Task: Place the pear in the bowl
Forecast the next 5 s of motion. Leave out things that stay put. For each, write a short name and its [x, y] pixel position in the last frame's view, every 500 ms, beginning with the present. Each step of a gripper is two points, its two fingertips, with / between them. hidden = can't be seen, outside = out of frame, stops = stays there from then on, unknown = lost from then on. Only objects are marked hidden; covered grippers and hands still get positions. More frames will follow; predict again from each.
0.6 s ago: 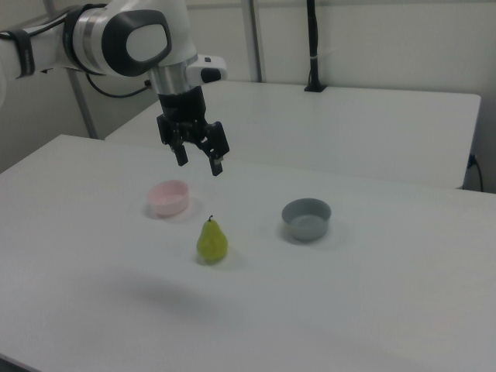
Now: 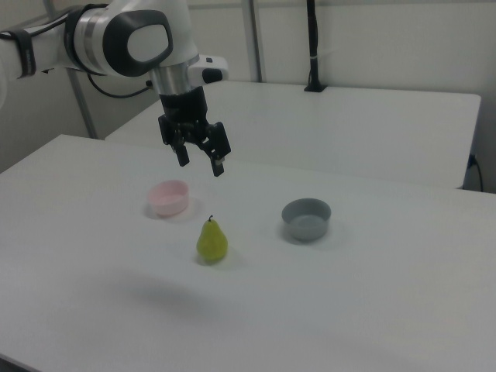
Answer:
green pear: [212, 242] [212, 242] [212, 242] [212, 242] [212, 242] [212, 242] [212, 241] [211, 239] [195, 212] [180, 185] [166, 165]
gripper: [219, 174]/[187, 165] [220, 175]/[188, 166] [220, 177]/[189, 168] [219, 188]/[187, 181] [216, 214]/[183, 210] [224, 240]/[192, 239] [227, 245]/[195, 246] [226, 242]/[201, 243] [214, 187]/[187, 188] [205, 178]/[178, 180] [176, 165]/[152, 163]

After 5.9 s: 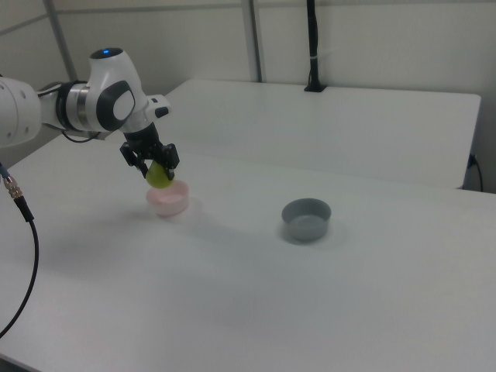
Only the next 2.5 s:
green pear: [159, 172] [164, 181] [168, 189] [171, 193] stops
gripper: [171, 178]/[149, 177] [177, 192]/[156, 191] [181, 194]/[154, 193] [180, 175]/[153, 173] [192, 155]/[164, 150] [204, 160]/[176, 151]

